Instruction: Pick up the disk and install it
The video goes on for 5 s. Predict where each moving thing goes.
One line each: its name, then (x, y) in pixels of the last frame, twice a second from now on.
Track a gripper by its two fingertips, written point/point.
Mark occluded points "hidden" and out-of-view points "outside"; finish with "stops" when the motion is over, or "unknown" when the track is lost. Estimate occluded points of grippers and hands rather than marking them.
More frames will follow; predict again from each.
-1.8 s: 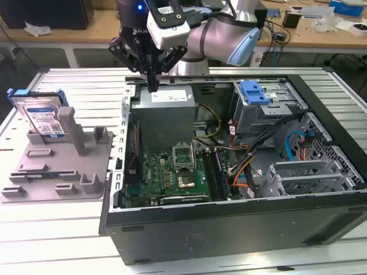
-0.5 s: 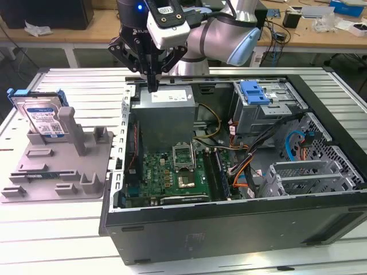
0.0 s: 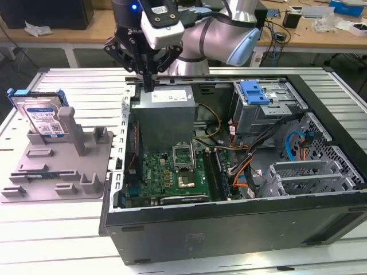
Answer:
gripper: (152, 88)/(151, 88) (140, 87)/(140, 87) (128, 85)/(127, 85) (119, 84)/(118, 84) (108, 81)/(108, 81) (96, 79)/(96, 79) (86, 78)/(86, 78) (73, 77)/(73, 77) (65, 76)/(65, 76) (56, 75)/(56, 75) (47, 74)/(47, 74)

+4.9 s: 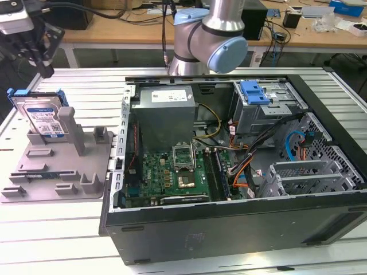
gripper: (49, 74)/(49, 74) (39, 73)/(39, 73) (34, 73)/(34, 73) (34, 73)/(34, 73) (34, 73)/(34, 73) (33, 73)/(33, 73) (30, 73)/(30, 73) stops

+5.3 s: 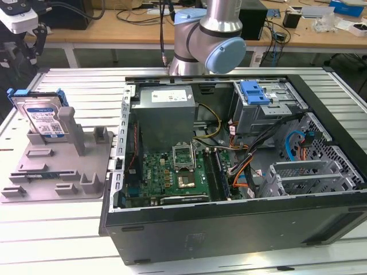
gripper: (31, 73)/(19, 74) (31, 73)/(16, 75) (31, 73)/(12, 75) (30, 73)/(12, 77) (30, 73)/(11, 78) (28, 74)/(11, 79) (27, 74)/(11, 80) (26, 74)/(11, 82) stops

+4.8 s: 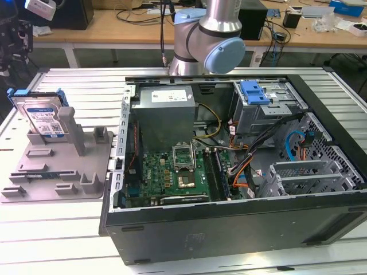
gripper: (24, 76)/(13, 84) (24, 76)/(13, 84) (28, 76)/(17, 84) (28, 77)/(18, 85) (29, 76)/(20, 85) (29, 76)/(22, 85) (30, 77)/(23, 85) (27, 77)/(20, 85) (27, 76)/(20, 85) (26, 75)/(20, 84) (23, 76)/(17, 85)

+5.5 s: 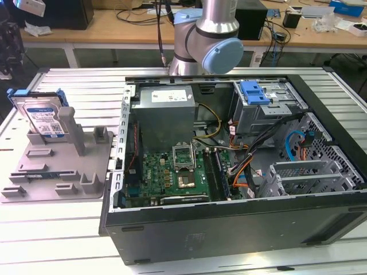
gripper: (22, 77)/(15, 86) (21, 79)/(15, 88) (22, 80)/(16, 89) (23, 82)/(17, 91) (24, 83)/(18, 92) (25, 85)/(19, 94) (26, 86)/(20, 95) (26, 87)/(20, 96) (27, 88)/(21, 97) (28, 90)/(22, 99) (28, 91)/(23, 100)

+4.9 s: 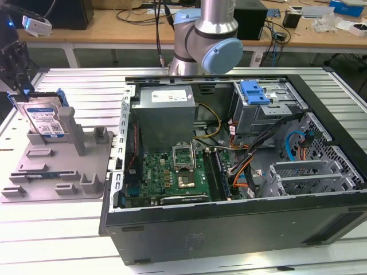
gripper: (28, 91)/(23, 100) (29, 92)/(23, 101) (30, 94)/(24, 103) (30, 95)/(25, 104) (31, 97)/(26, 106) (32, 98)/(26, 107) stops

